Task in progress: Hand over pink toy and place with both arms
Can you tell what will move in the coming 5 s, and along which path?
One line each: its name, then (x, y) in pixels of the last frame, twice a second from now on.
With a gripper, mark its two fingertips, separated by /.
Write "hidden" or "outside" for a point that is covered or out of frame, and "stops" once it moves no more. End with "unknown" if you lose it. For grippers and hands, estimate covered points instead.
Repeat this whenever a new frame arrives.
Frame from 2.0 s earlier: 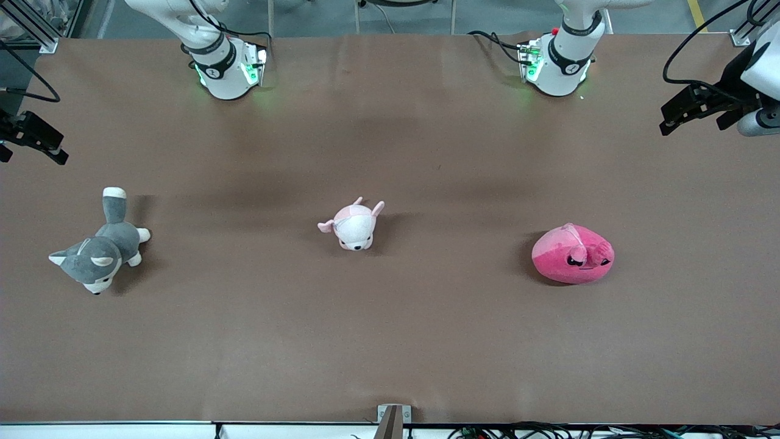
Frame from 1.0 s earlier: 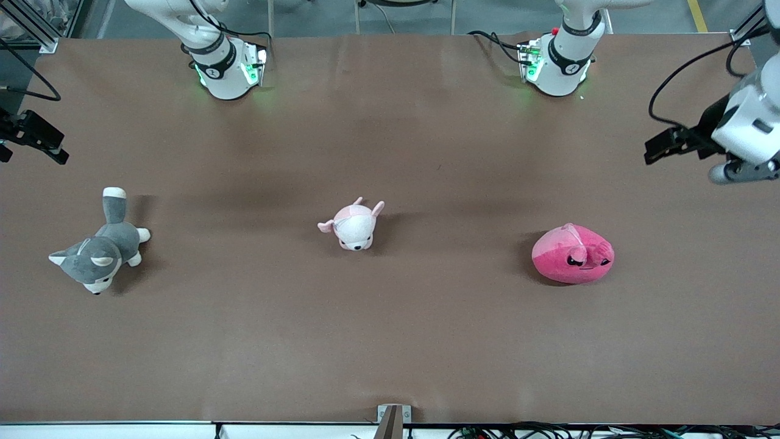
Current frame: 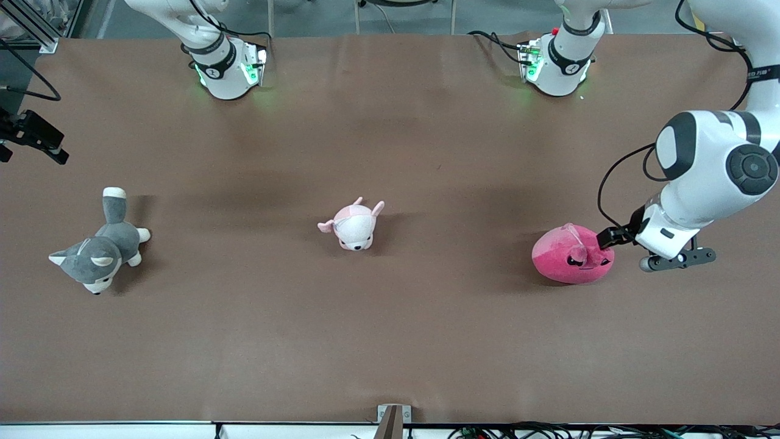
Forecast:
bright pink round plush toy: (573, 254) (574, 254) (573, 257) (533, 240) (472, 217) (398, 190) (360, 185) (321, 179) (296, 175) stops
robot's left gripper: (602, 247)/(633, 242) (598, 253)/(619, 250) (600, 255)/(603, 255) (556, 236)/(559, 236) (481, 199)/(484, 200) (397, 173)/(401, 173) (322, 160)/(326, 160) (295, 151)/(298, 151) stops
robot's right gripper: (11, 158)/(64, 160) (10, 158)/(63, 160) (10, 158)/(63, 160) (13, 159)/(66, 160) (72, 160)/(113, 155) (190, 162)/(208, 154) (247, 172)/(267, 163) (257, 178)/(279, 169) (259, 178)/(282, 170) (259, 177)/(282, 168) (267, 175)/(273, 173)

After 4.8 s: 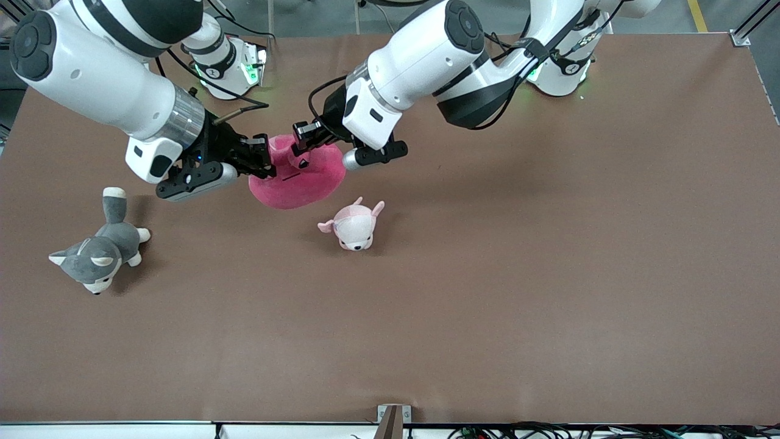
bright pink round plush toy: (296, 173) (290, 178) (277, 188) (235, 217) (222, 233) (218, 241) (218, 246) stops
robot's left gripper: (294, 152)/(298, 151) (290, 154)/(303, 151) (325, 185)/(362, 176) (405, 205)/(446, 199) (490, 211)/(536, 206) (576, 206)/(628, 204) (643, 173)/(697, 170) (642, 154)/(695, 148) (645, 145)/(699, 140) stops
robot's right gripper: (267, 175)/(274, 172) (267, 175)/(273, 173) (244, 185)/(249, 184) (212, 217)/(217, 217) (194, 236)/(197, 235) (193, 248)/(196, 248) (193, 250)/(196, 251) (194, 251)/(203, 253) (139, 252)/(167, 257) (58, 229)/(98, 232) outside/(46, 199)

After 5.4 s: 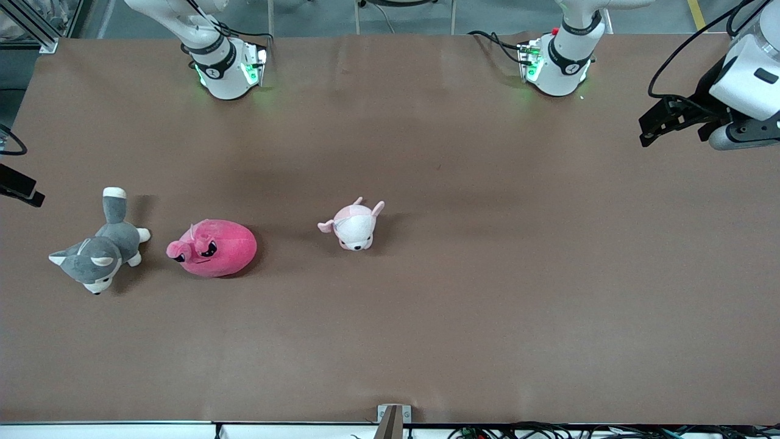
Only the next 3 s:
robot's right gripper: outside/(39, 201) outside/(45, 193) outside/(50, 174) (13, 159)/(64, 161) stops

